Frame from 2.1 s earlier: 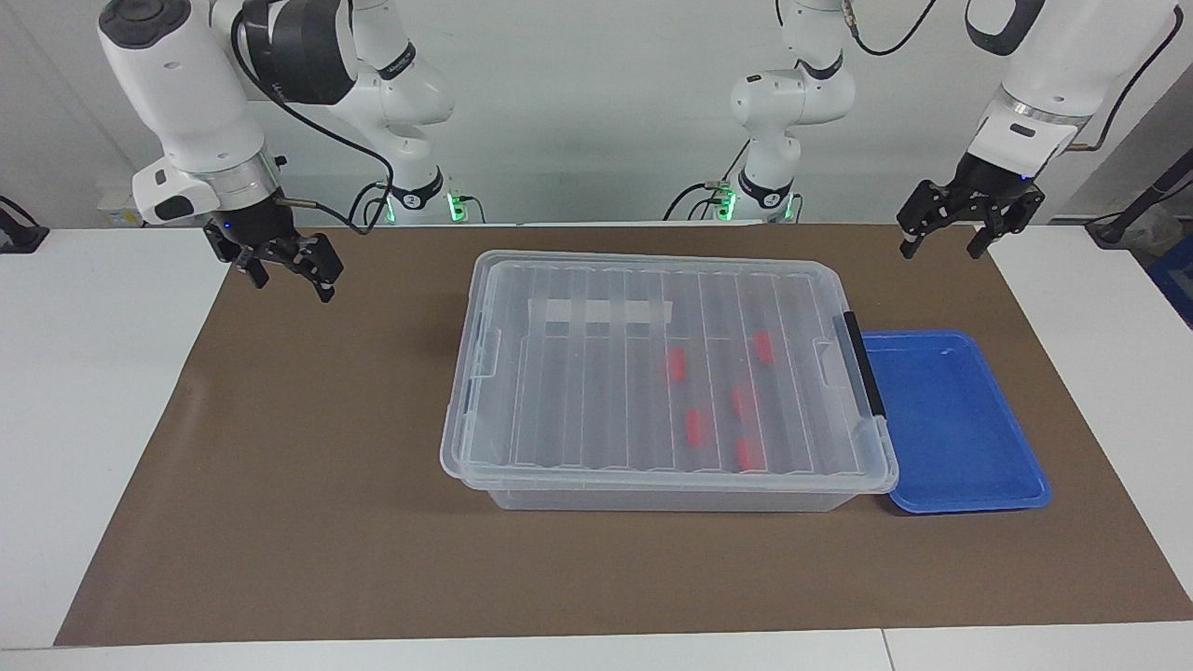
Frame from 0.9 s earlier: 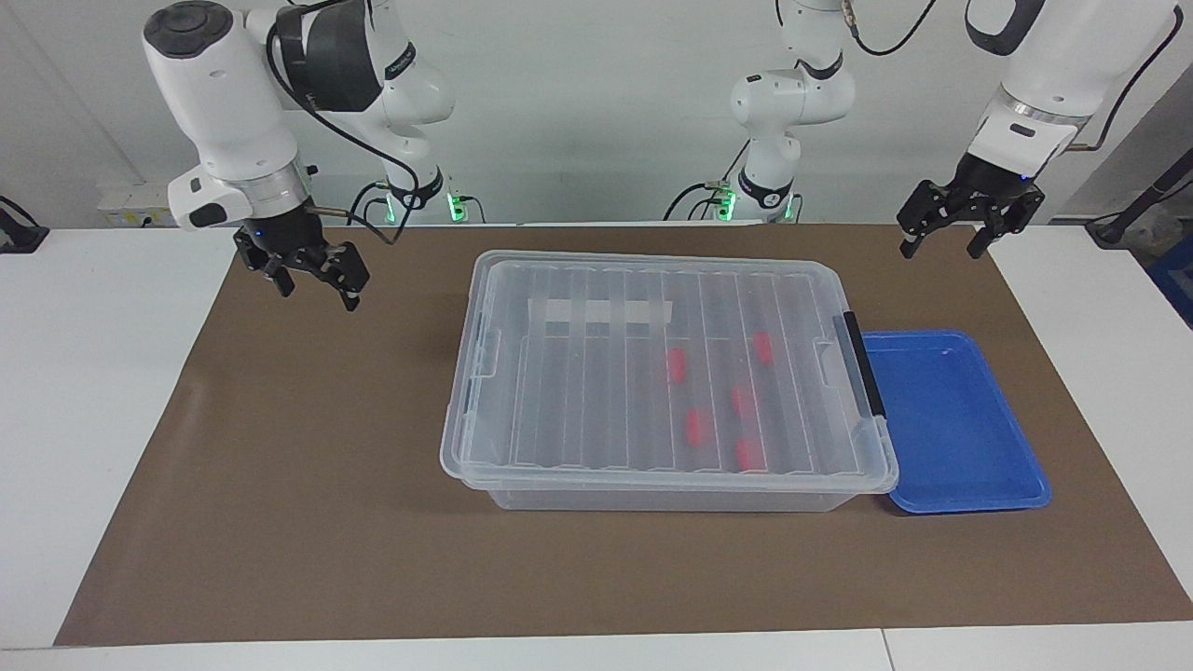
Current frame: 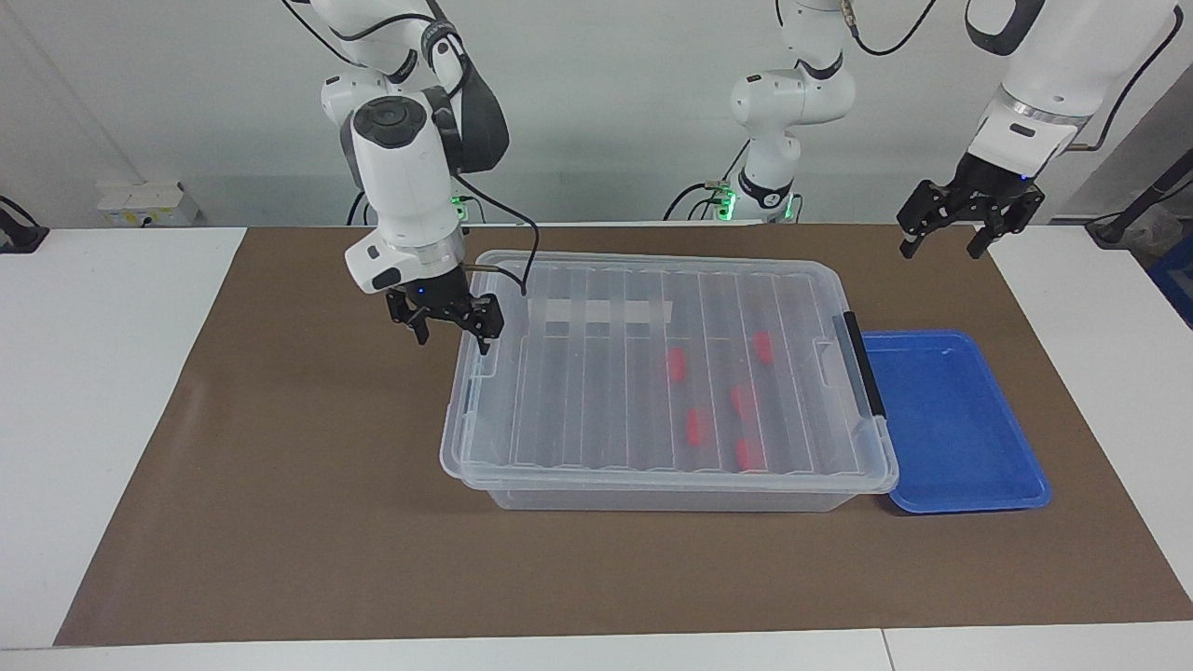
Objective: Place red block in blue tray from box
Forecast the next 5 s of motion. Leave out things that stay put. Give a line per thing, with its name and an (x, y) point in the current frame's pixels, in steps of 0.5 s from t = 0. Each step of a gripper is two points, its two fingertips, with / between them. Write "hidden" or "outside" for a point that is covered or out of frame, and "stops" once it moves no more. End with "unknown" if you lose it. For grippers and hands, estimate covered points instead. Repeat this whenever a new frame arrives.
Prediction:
clear plastic lid: (660, 369) (660, 369) (628, 367) (573, 366) (521, 364) (503, 363) stops
robot's left gripper: (907, 254)/(969, 254) (907, 254)/(969, 254) (907, 254)/(969, 254) (906, 254)/(969, 254) (891, 257)/(953, 256) (795, 283)/(858, 281) (738, 367)/(794, 367) (722, 404)/(775, 405) stops
robot's right gripper: (427, 341)/(483, 350) (431, 340)/(485, 348) (394, 335)/(449, 341) (339, 336)/(396, 334) (290, 341)/(350, 330) (273, 341)/(333, 329) (265, 333)/(330, 328) (284, 289)/(346, 300) (270, 261)/(334, 273) (251, 256)/(314, 270) (253, 255)/(316, 269)

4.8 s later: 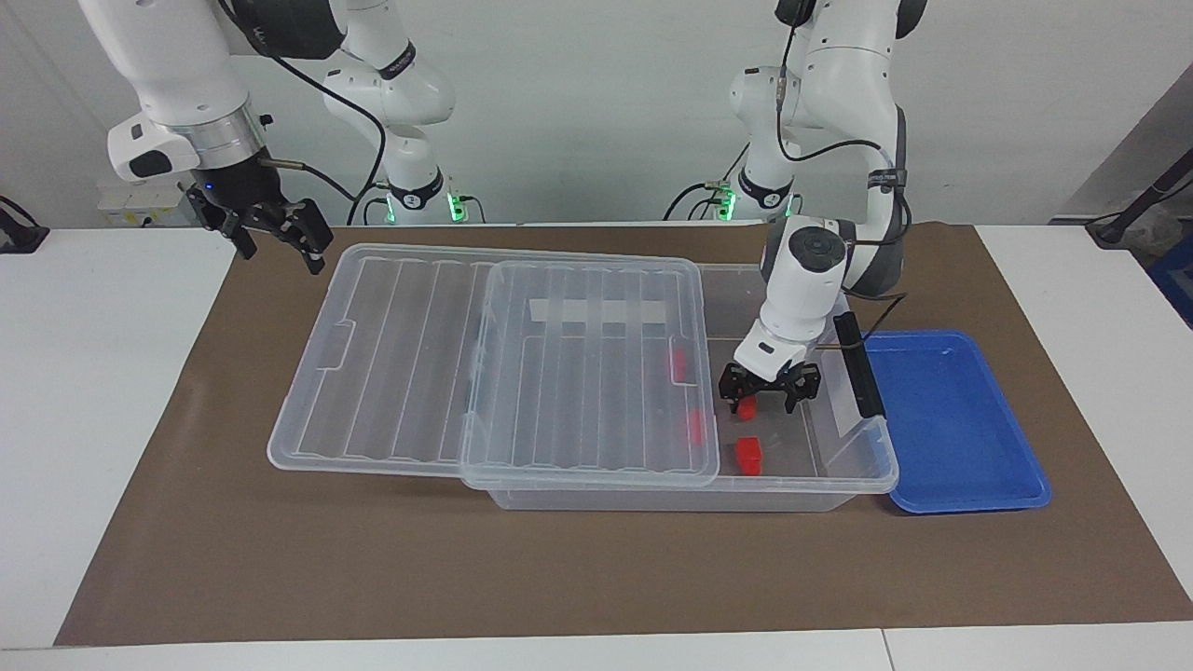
red block: (744, 401) (744, 401) (751, 403) (763, 397) (783, 380) (818, 359) (857, 346) (919, 352) (980, 390) (957, 400) (944, 410)
robot's left gripper: (733, 408)/(783, 408) (726, 405)/(774, 406) (738, 409)/(758, 409) (744, 408)/(762, 407) (766, 386)/(786, 384) (808, 348)/(829, 344) (855, 341)/(877, 339) (911, 349)/(935, 349) (957, 396)/(980, 397) (941, 403)/(961, 403) (924, 418)/(943, 417)
robot's right gripper: (253, 255)/(316, 269) (248, 255)/(311, 269) (242, 255)/(305, 270) (237, 254)/(300, 268) (236, 254)/(300, 267) (235, 253)/(299, 267) (235, 253)/(299, 267) (235, 253)/(299, 267) (232, 255)/(295, 269) (238, 301)/(254, 306) (228, 329)/(228, 329)

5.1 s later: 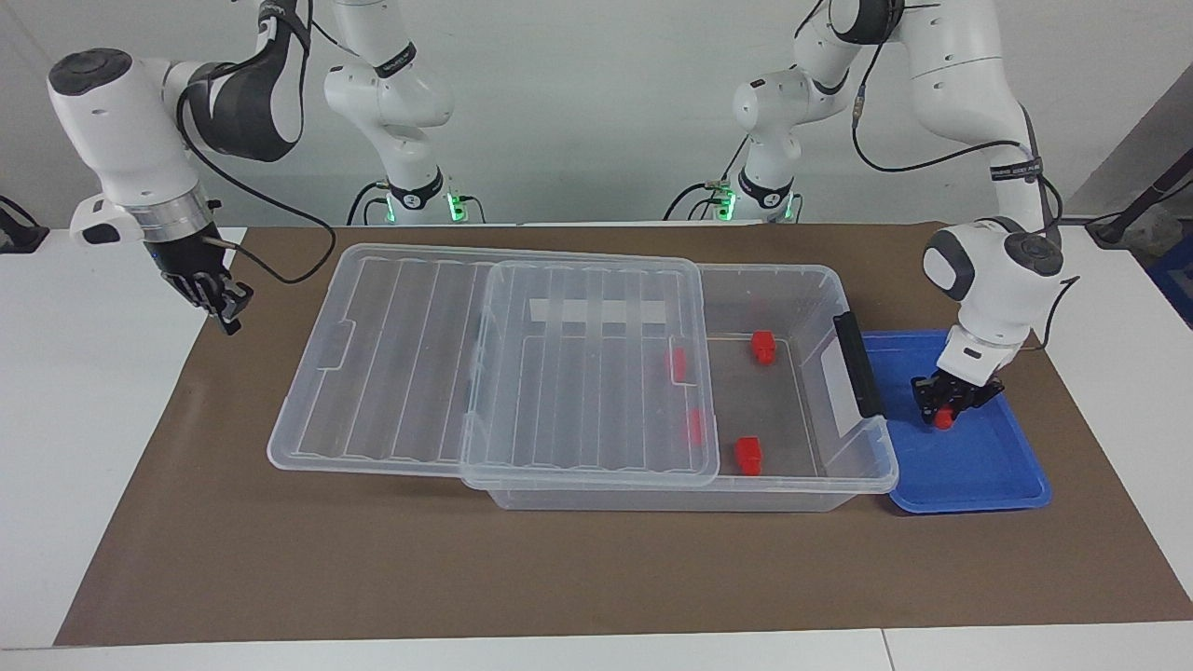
clear plastic lid: (503, 363) (503, 363) (514, 364) (548, 366) (599, 367) (633, 368) (654, 369) (658, 369) (663, 369) (668, 369) (677, 373)
robot's left gripper: (926, 418)/(945, 417) (921, 416)/(939, 415) (913, 414)/(950, 413) (925, 356)/(985, 356) (932, 279)/(998, 278) (902, 264)/(968, 266) (862, 246)/(927, 250) (859, 233)/(921, 236) (874, 231)/(937, 232) (877, 231)/(939, 233) (881, 241)/(943, 243)
robot's right gripper: (233, 330)/(234, 330) (275, 347)/(276, 347) (305, 352)/(306, 353) (345, 352)/(345, 352) (394, 346)/(395, 346) (436, 343)/(437, 343) (453, 339)/(453, 339) (455, 339)/(455, 339) (461, 337)/(461, 337) stops

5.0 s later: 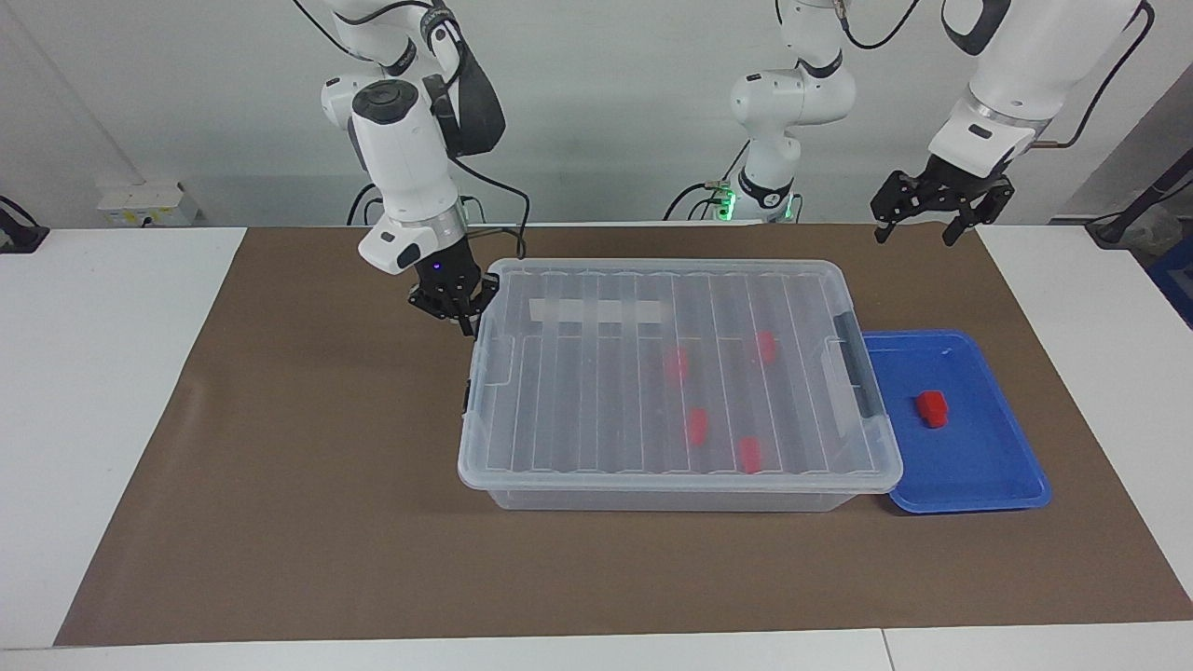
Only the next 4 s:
robot's right gripper: (468, 331)/(469, 331) (407, 309)/(415, 309) (323, 289)/(373, 294) (251, 243)/(314, 255) (239, 240)/(304, 253) (246, 250)/(311, 262) (251, 253)/(316, 264) stops

